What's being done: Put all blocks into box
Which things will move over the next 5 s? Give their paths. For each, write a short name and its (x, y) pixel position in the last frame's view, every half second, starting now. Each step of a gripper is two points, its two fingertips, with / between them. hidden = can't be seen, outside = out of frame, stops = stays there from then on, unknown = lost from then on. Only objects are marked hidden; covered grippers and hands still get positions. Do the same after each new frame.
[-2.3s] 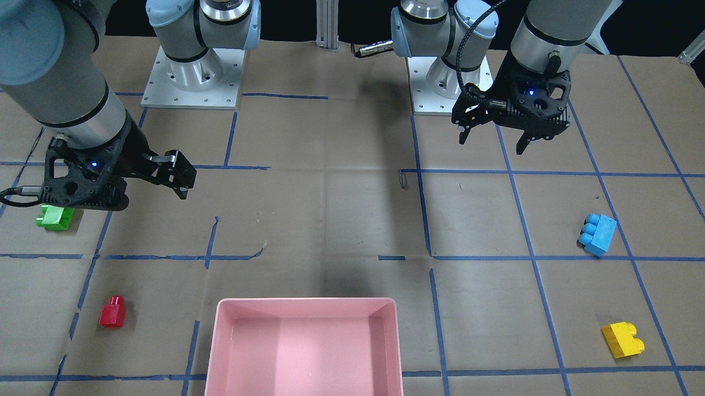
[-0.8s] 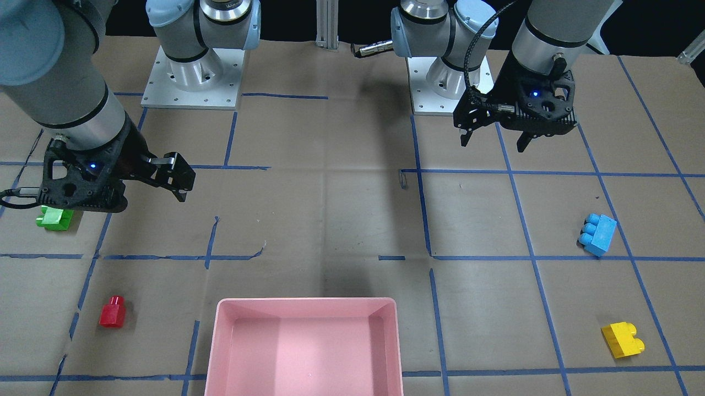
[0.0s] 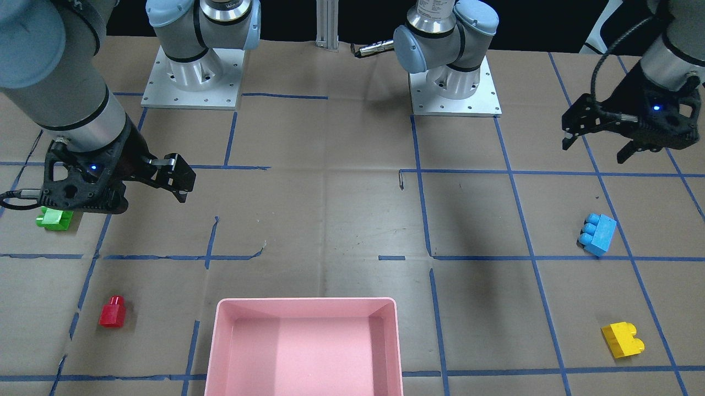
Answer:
green block: (56, 215) (56, 215) (56, 215) (56, 215) (56, 215) (56, 215) (56, 215) (55, 216) (55, 217) (54, 218) (40, 219)
robot's left gripper: (615, 161)/(565, 149) (677, 187)/(631, 166) (677, 207)/(633, 187) (650, 229)/(609, 210) (628, 245)/(590, 228) (610, 247)/(575, 229) (611, 243)/(577, 225) (613, 243)/(579, 225) (612, 244)/(579, 226) (606, 244)/(581, 230) (607, 244)/(584, 232)
robot's right gripper: (183, 198)/(127, 194) (180, 200)/(124, 195) (110, 202)/(53, 195) (27, 212)/outside (1, 238)/outside (49, 217)/(3, 219) (55, 210)/(11, 211) (62, 217)/(20, 218) (71, 219)/(30, 219) (71, 216)/(31, 217) (66, 215)/(40, 216)

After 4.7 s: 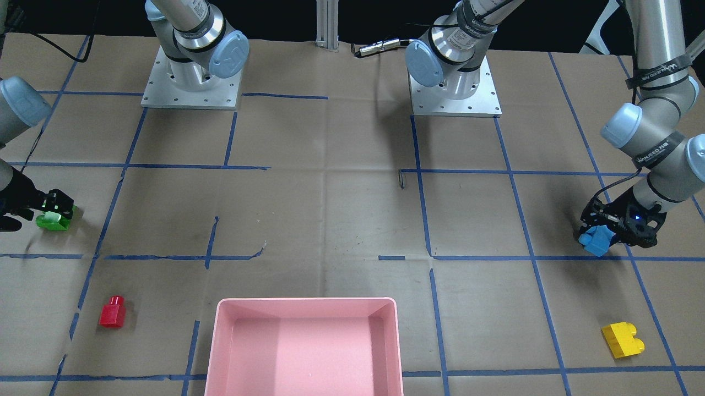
green block: (54, 218) (33, 219) (11, 221) hidden (4, 312) (71, 350) (130, 358) (190, 366) (244, 373) (287, 375) hidden
blue block: (597, 238) (608, 245) (619, 253) (595, 285) (483, 332) (398, 346) (386, 347) (375, 349) (367, 350) stops
robot's left gripper: (604, 244)/(582, 232) (611, 245)/(588, 233) (628, 260)/(600, 248) (602, 284)/(570, 276) (497, 327)/(463, 327) (400, 348)/(367, 353) (382, 352)/(344, 361) (392, 350)/(342, 364) (496, 349)/(443, 355) (616, 347)/(563, 344) (677, 337)/(630, 335)
robot's right gripper: (69, 216)/(34, 217) (64, 215)/(37, 215) (19, 223)/outside outside (17, 306)/outside (106, 350)/(55, 374) (167, 365)/(122, 388) (195, 364)/(152, 387) (271, 365)/(233, 387) (305, 369)/(267, 391) (311, 360)/(255, 391)

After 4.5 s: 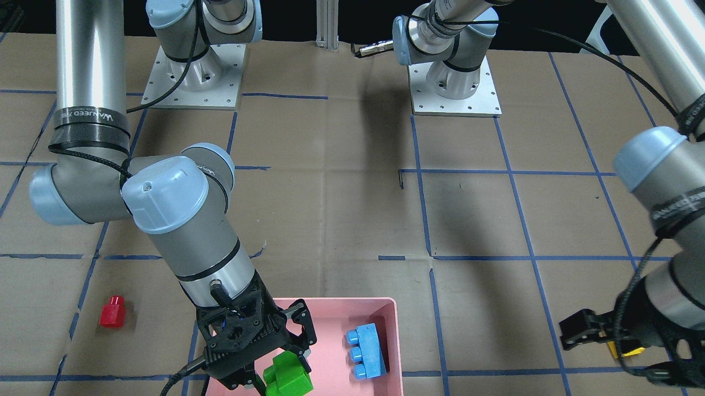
yellow block: (622, 340) (622, 340) (622, 340) (623, 340) (625, 340) (628, 340) (609, 341) (550, 344) (490, 348) (422, 352) (353, 357)
robot's left gripper: (616, 347)/(563, 344) (677, 337)/(630, 335) (674, 338)/(633, 338) (658, 338)/(620, 339) (646, 338)/(609, 340) (641, 339)/(612, 340) (651, 340)/(625, 340) (641, 339)/(608, 336) (511, 342)/(475, 341) (388, 339)/(354, 338) (370, 351)/(334, 350)
robot's right gripper: (305, 369)/(267, 391) (311, 360)/(255, 391) (252, 359)/(191, 381) (169, 326)/(108, 335) (144, 316)/(90, 318) (137, 309)/(89, 306) (130, 305)/(85, 301) (135, 307)/(90, 303) (140, 310)/(100, 307) (134, 307)/(102, 305) (120, 308)/(103, 306)

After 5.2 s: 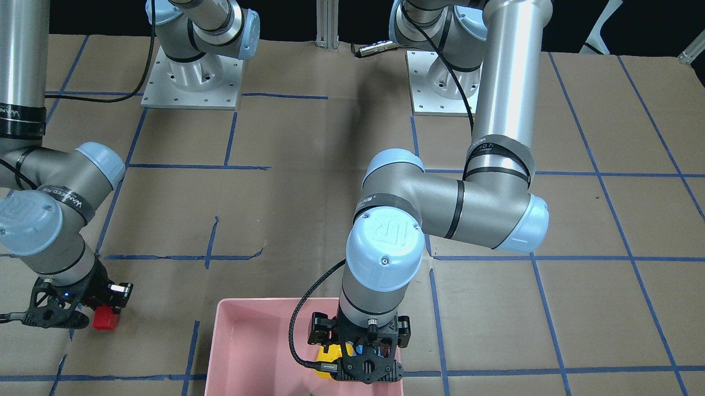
red block: (106, 316) (120, 337) (150, 357) (213, 375) (275, 393) (263, 390) (251, 387) (242, 385) stops
robot's left gripper: (378, 349)/(331, 347) (424, 313)/(368, 309) (491, 228)/(434, 220) (498, 174)/(444, 166) (506, 171)/(453, 162) stops
robot's right gripper: (118, 309)/(101, 308) (114, 314)/(95, 314) (180, 358)/(159, 365) (282, 390)/outside (302, 382)/outside (292, 362)/(239, 387) (251, 269)/(196, 286) (241, 126)/(185, 136) (215, 113)/(162, 114) (216, 120)/(163, 121) (222, 119)/(170, 121)

